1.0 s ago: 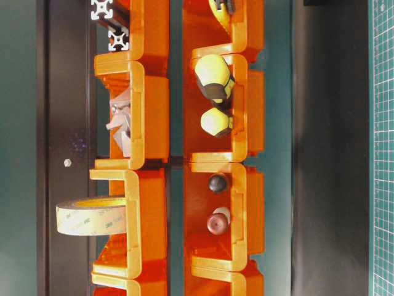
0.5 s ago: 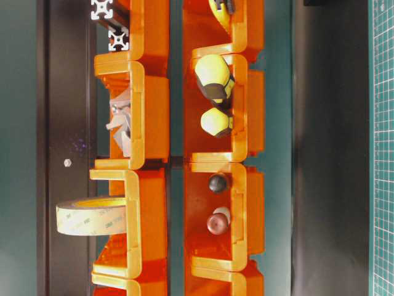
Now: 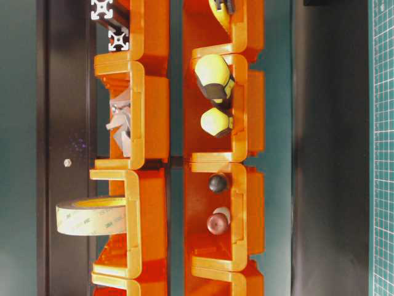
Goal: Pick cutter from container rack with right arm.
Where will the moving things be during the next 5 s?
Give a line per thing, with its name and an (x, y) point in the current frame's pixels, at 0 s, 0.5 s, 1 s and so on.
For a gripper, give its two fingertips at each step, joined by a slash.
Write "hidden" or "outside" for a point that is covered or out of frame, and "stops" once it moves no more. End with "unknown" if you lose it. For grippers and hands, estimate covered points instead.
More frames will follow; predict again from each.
yellow utility cutter: (222, 10) (222, 10) (222, 10) (222, 10) (222, 10) (222, 9) (219, 5) (200, 6) (151, 4) (242, 73) (333, 141)
black robot gripper: outside outside outside outside (192, 9)/(236, 1) (201, 12)/(245, 2) outside outside outside outside (337, 176)/(382, 169)

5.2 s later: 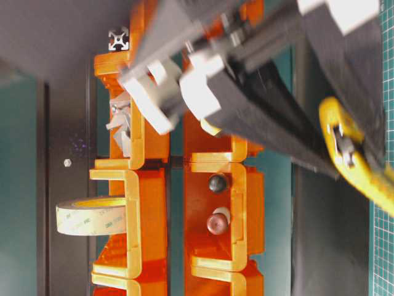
black robot gripper: (337, 176)/(382, 169) outside outside outside outside (259, 74)/(305, 60) outside outside outside outside outside

